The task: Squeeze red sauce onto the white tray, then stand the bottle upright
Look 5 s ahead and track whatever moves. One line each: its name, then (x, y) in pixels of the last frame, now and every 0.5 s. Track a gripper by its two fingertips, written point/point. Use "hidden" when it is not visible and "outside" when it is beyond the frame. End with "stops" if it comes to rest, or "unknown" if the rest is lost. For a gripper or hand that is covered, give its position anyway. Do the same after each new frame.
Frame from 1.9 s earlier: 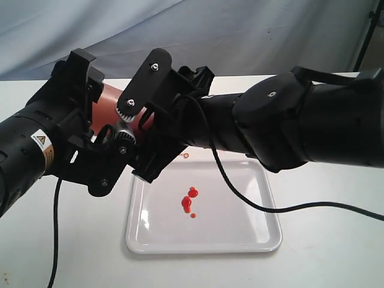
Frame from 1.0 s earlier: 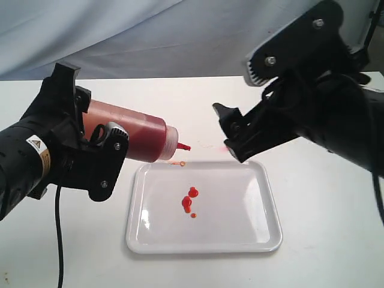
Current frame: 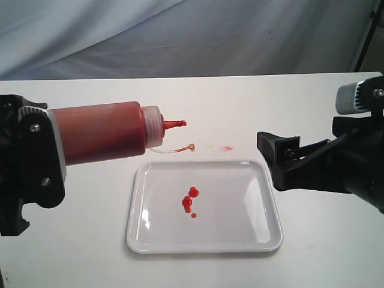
red sauce squeeze bottle: (95, 133) (94, 130) (94, 128) (94, 126) (94, 126) (94, 124) (96, 120) (99, 114) (100, 109) (96, 97) (88, 77)
robot's left gripper: (40, 107)/(53, 160) (33, 117)/(53, 171) (38, 110)/(59, 164) (38, 110)/(59, 164) (38, 109)/(59, 163) (38, 109)/(59, 163) (40, 107)/(64, 161) (51, 107)/(81, 159) (65, 114)/(95, 165) (51, 107)/(84, 155) (83, 105)/(111, 143)
robot's right gripper: (263, 139)/(335, 125) (248, 160)/(310, 153) (269, 166)/(281, 167) (268, 154)/(275, 155) (256, 141)/(256, 141) (167, 198)/(167, 198) (112, 171)/(153, 157) (90, 146)/(138, 128) (72, 110)/(130, 87) (56, 90)/(113, 64) (67, 88)/(119, 53)

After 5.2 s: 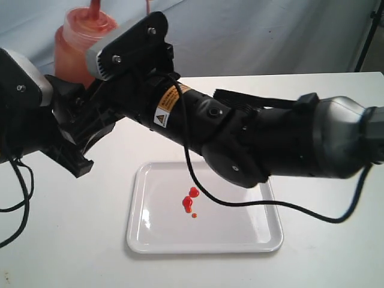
red sauce squeeze bottle: (85, 67) (93, 79) (110, 97) (118, 111) (123, 117) stops
robot's left gripper: (84, 95)/(114, 126) (94, 99)/(122, 118) (110, 113)/(136, 129) (112, 127)/(137, 142) (117, 134)/(141, 148) (115, 133)/(140, 147) (113, 131)/(141, 148) (105, 133)/(140, 155) (64, 118)/(104, 140) stops
robot's right gripper: (56, 77)/(100, 46) (73, 88)/(106, 67) (98, 102)/(126, 84) (103, 115)/(130, 99) (108, 122)/(138, 102) (109, 121)/(137, 101) (109, 121)/(137, 100) (109, 121)/(138, 99) (107, 110)/(141, 89) (108, 112)/(142, 90) (128, 125)/(154, 108)

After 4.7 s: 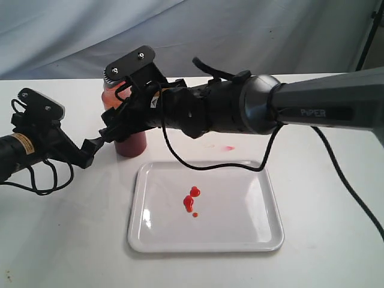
robot's left gripper: (64, 117)/(104, 140) (65, 114)/(105, 137) (67, 111)/(107, 137) (37, 11)/(89, 42) outside/(30, 10) outside outside outside outside outside outside
robot's right gripper: (109, 119)/(144, 97) (156, 125)/(164, 120) (276, 89)/(276, 89) outside stops

